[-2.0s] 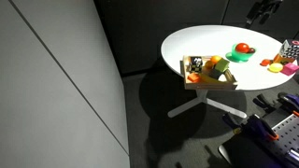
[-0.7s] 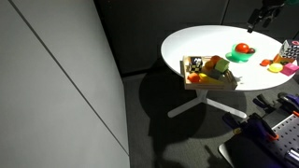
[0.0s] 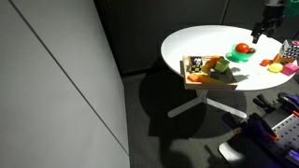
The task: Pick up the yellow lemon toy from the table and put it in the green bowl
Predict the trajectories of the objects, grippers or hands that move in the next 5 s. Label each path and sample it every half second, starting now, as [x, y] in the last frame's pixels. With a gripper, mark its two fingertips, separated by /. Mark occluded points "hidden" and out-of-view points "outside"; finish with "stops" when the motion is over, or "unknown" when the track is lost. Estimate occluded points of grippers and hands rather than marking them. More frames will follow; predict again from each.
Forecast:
gripper: [269, 38]/[256, 43] [275, 43]/[262, 49] [276, 46]/[263, 53] [277, 49]/[263, 56] [280, 52]/[266, 58] [280, 51]/[266, 58] [282, 54]/[268, 60] [286, 58]/[271, 63] [285, 59]/[269, 63] [284, 60]/[269, 63] [283, 62]/[269, 65]

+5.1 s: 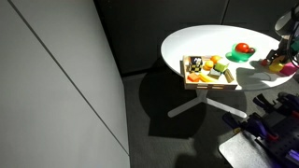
yellow lemon toy: [276, 68] [276, 68] [276, 68] [275, 67] [274, 63] [272, 57] [268, 50] [262, 45] [256, 42] [251, 45] [249, 47]
gripper: [283, 63]/[269, 65] [283, 64]/[269, 66] [282, 65]/[268, 67] [278, 66]/[270, 67] [279, 63]/[270, 64] [276, 55]/[267, 57] [273, 48]/[265, 49] [268, 42]/[259, 43] [260, 42]/[251, 43] [259, 40]/[248, 41] [261, 40]/[247, 42]

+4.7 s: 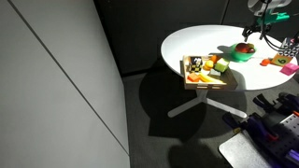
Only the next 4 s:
gripper: [260, 39]/[246, 41] [263, 39]/[248, 41] [269, 33]/[254, 35] [280, 29]/[265, 33] [290, 26]/[274, 30] [289, 25]/[273, 29] [280, 24]/[265, 29] [281, 19]/[266, 23] [285, 19]/[271, 23]

